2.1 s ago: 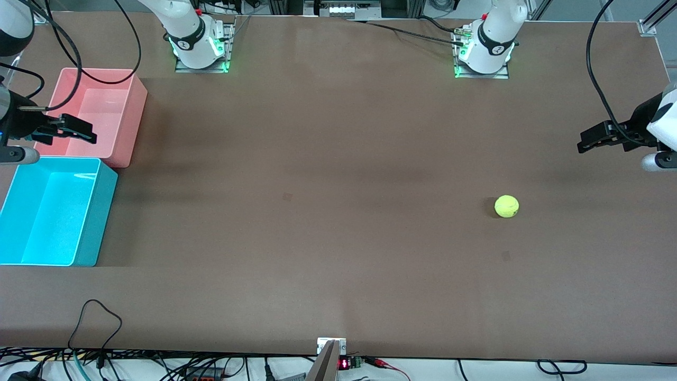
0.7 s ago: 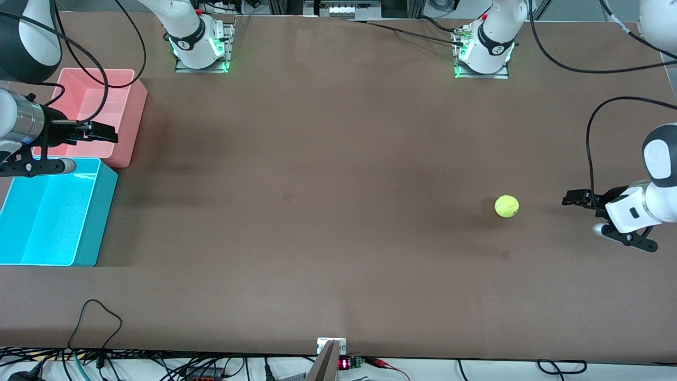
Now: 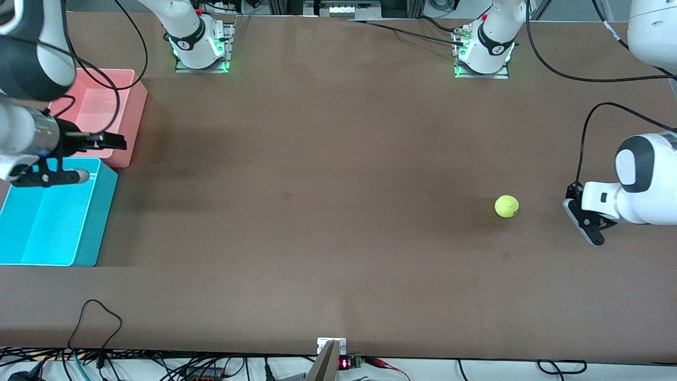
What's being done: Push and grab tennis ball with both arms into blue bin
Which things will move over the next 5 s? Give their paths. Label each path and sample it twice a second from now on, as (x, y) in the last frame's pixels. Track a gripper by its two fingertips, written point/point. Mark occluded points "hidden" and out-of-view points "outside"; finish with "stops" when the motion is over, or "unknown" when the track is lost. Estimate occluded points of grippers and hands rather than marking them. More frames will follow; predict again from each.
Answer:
yellow tennis ball: (507, 206) (507, 206) (507, 206) (499, 205) (480, 201) (412, 185) (360, 173) (333, 163) (307, 153) (281, 143) (282, 140)
robot's left gripper: (564, 205)/(564, 205) (549, 205)/(549, 205) (546, 209)/(546, 209) (543, 210)/(543, 210) (491, 211)/(491, 211) (509, 214)/(509, 214) (554, 221)/(554, 221) (578, 219)/(578, 219) (579, 213)/(582, 215) (567, 198)/(594, 209) (574, 190)/(622, 194)
robot's right gripper: (88, 149)/(124, 146) (125, 166)/(157, 162) (150, 177)/(179, 173) (158, 180)/(187, 176) (158, 180)/(187, 176) (158, 180)/(187, 176) (163, 177)/(191, 171) (193, 155)/(219, 147) (220, 136)/(246, 130) (229, 140)/(254, 134) (233, 140)/(258, 133)

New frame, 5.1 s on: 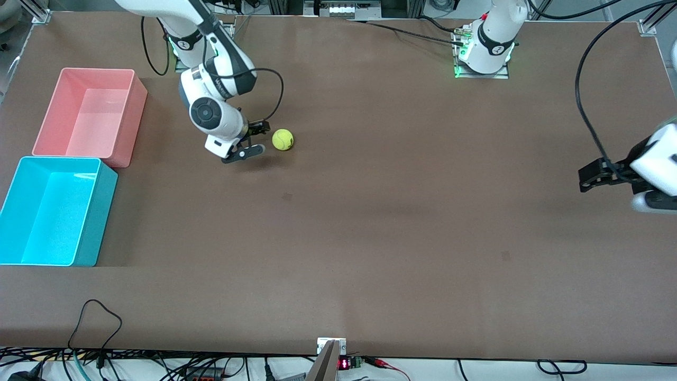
yellow tennis ball: (282, 140) (282, 140) (282, 140) (282, 140) (282, 140) (282, 140) (282, 140) (282, 140) (257, 159) (175, 185) (90, 187)
robot's left gripper: (582, 188)/(630, 190) (589, 167)/(632, 168) (584, 156)/(625, 155) (585, 157)/(626, 156) (586, 158)/(628, 156) (589, 158)/(630, 156) (593, 159)/(635, 156) (582, 159)/(623, 158) (577, 160)/(618, 160) stops
robot's right gripper: (237, 139)/(262, 132) (254, 130)/(278, 119) (268, 139)/(291, 126) (270, 141)/(293, 128) (269, 144)/(292, 132) (270, 146)/(292, 133) (272, 145)/(292, 134) (275, 145)/(290, 136) (253, 164)/(270, 155) (163, 191)/(183, 183) (73, 189)/(96, 182)

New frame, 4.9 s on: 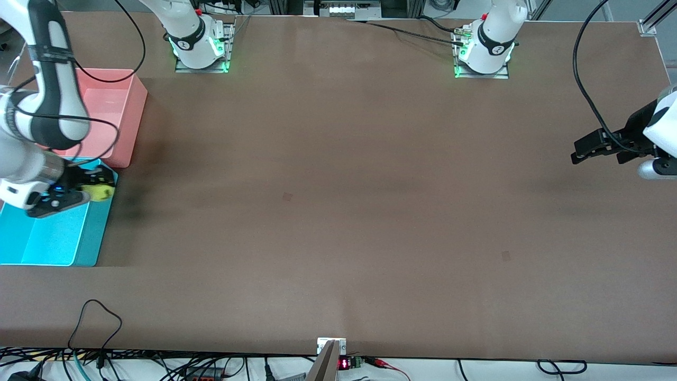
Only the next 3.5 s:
yellow tennis ball: (99, 189) (59, 181) (59, 181) (69, 183) stops
robot's right gripper: (89, 191)/(111, 184) (48, 180)/(71, 176) (55, 178)/(76, 176) (62, 179)/(82, 177) (55, 182)/(84, 179) (30, 195)/(64, 190) (26, 178)/(68, 169) (62, 141)/(106, 137)

